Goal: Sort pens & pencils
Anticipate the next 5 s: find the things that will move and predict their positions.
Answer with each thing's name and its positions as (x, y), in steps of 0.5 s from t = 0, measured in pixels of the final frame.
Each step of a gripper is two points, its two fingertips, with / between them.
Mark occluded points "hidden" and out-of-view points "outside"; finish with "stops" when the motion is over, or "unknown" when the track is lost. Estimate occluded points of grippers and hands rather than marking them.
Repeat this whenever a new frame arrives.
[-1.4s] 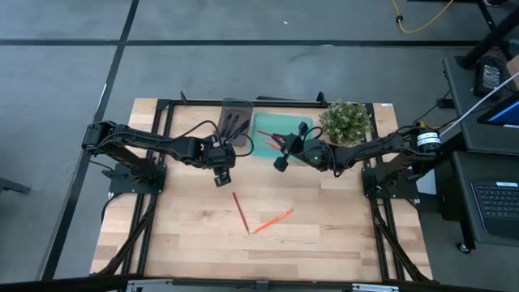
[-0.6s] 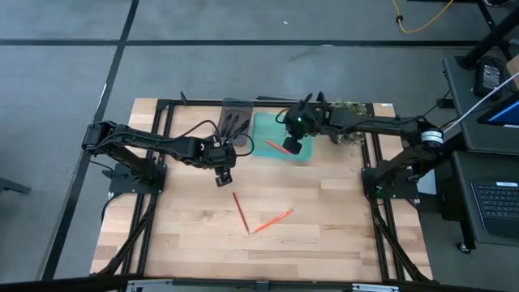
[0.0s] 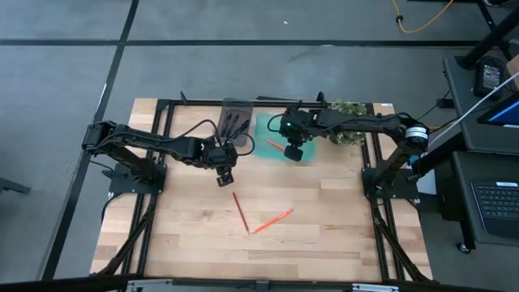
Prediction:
robot's left gripper: (229, 158)/(231, 164) (229, 158)/(231, 164) (229, 154)/(231, 160) (235, 164)/(235, 170) (237, 194)/(235, 201) (239, 205)/(237, 211) (241, 207)/(238, 212) (242, 204)/(238, 210) (242, 207)/(237, 212) stops
robot's right gripper: (290, 140)/(291, 139) (290, 144)/(291, 141) (288, 134)/(289, 131) (282, 155)/(283, 151) (279, 181)/(280, 177) (275, 197)/(275, 193) (274, 212)/(275, 208) (276, 221)/(276, 216) stops

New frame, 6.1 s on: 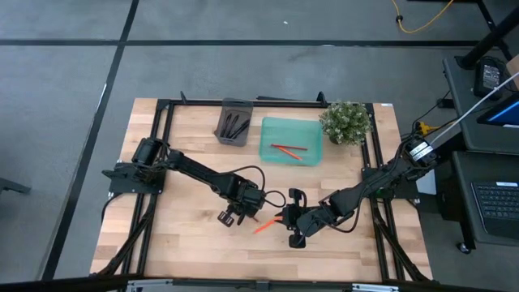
red pencil: (242, 208) (241, 207) (240, 205) (242, 202) (244, 194) (243, 190) (244, 185) (247, 180) stops
robot's left gripper: (240, 212)/(240, 213) (241, 210)/(240, 210) (240, 206)/(239, 206) (242, 201)/(242, 202) (242, 193)/(242, 194) (244, 190)/(243, 190) (247, 185)/(246, 186) (250, 179)/(250, 180) stops
robot's right gripper: (276, 221)/(276, 217) (277, 221)/(277, 216) (279, 218)/(280, 214) (283, 216)/(283, 212) (283, 216)/(284, 212) (273, 205)/(274, 201) (263, 198)/(264, 194) (262, 185)/(264, 182) (257, 192)/(259, 188) (256, 189)/(262, 179) (251, 185)/(256, 175)

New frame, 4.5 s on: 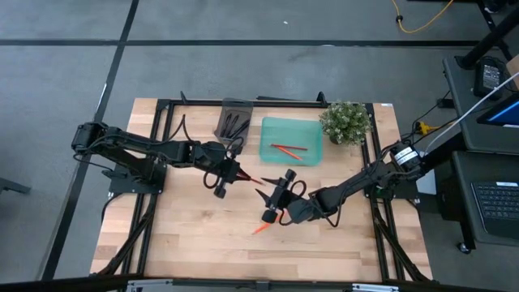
red pencil: (247, 178) (247, 179) (247, 179) (248, 179) (255, 179) (269, 174) (280, 164) (287, 155) (292, 149) hidden hidden
robot's left gripper: (250, 178)/(250, 179) (250, 179)/(250, 180) (250, 179)/(250, 180) (250, 180)/(250, 180) (251, 175)/(250, 178) (249, 165)/(248, 172) (246, 167)/(245, 173) stops
robot's right gripper: (256, 189)/(262, 179) (251, 185)/(256, 175) (248, 184)/(251, 178) (249, 181)/(249, 180) (251, 180)/(251, 179) (265, 172)/(266, 170) (276, 160)/(276, 159) (280, 146)/(281, 145) (285, 142)/(286, 141) (296, 138)/(297, 137) (303, 141)/(303, 140)

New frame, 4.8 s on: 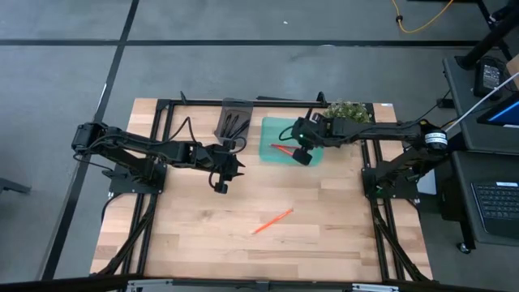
robot's left gripper: (245, 167)/(244, 173) (245, 167)/(244, 173) (245, 167)/(244, 173) (245, 167)/(244, 173) (246, 177)/(245, 183) (256, 190)/(256, 196) (266, 210)/(266, 216) (265, 222)/(265, 228) stops
robot's right gripper: (301, 139)/(302, 138) (301, 145)/(302, 144) (297, 147)/(298, 143) (291, 146)/(293, 141) (281, 150)/(282, 145) (288, 170)/(290, 165) (294, 180)/(295, 174) (298, 194)/(298, 188) (301, 201)/(301, 196) stops

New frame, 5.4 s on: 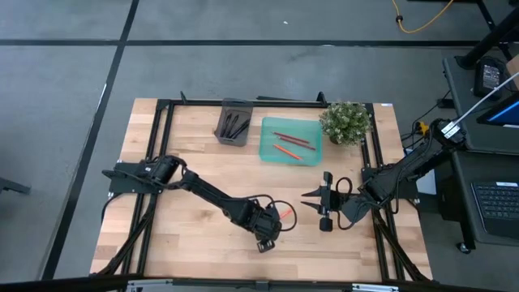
orange mechanical pencil: (274, 221) (274, 221) (275, 221) (275, 221) (276, 223) (277, 223) (277, 224) (275, 224) (274, 224) (272, 211) (275, 199)
robot's left gripper: (265, 224)/(267, 229) (265, 223)/(267, 228) (267, 222)/(269, 228) (266, 222)/(268, 227) (266, 224)/(266, 225) (266, 225)/(266, 226) (267, 226)/(267, 226) (268, 225)/(268, 225) (267, 223)/(267, 224) (265, 211)/(265, 211) (266, 200)/(266, 200)

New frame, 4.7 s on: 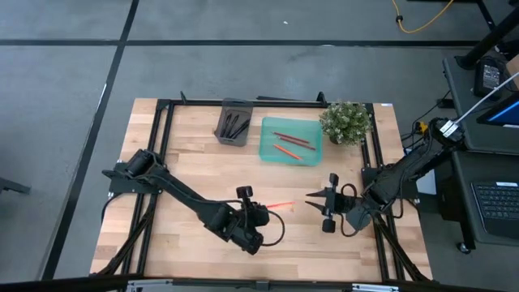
orange mechanical pencil: (272, 206) (277, 194) (286, 196) (292, 195) (288, 208) (277, 212) (276, 211) (276, 211) (276, 212) (273, 209) (272, 208)
robot's left gripper: (265, 207)/(265, 207) (267, 195)/(268, 196) (274, 195)/(274, 195) (281, 196)/(281, 197) (283, 197)/(283, 197) (280, 200)/(280, 200) (260, 206)/(260, 206) (266, 201)/(265, 207) (268, 205)/(266, 210) stops
robot's right gripper: (305, 202)/(306, 196) (308, 211)/(308, 205) (309, 206)/(309, 200) (303, 205)/(303, 199) (298, 205)/(297, 196) (298, 206)/(297, 198) (298, 210)/(296, 201) (297, 207)/(296, 199) (295, 202)/(294, 193) stops

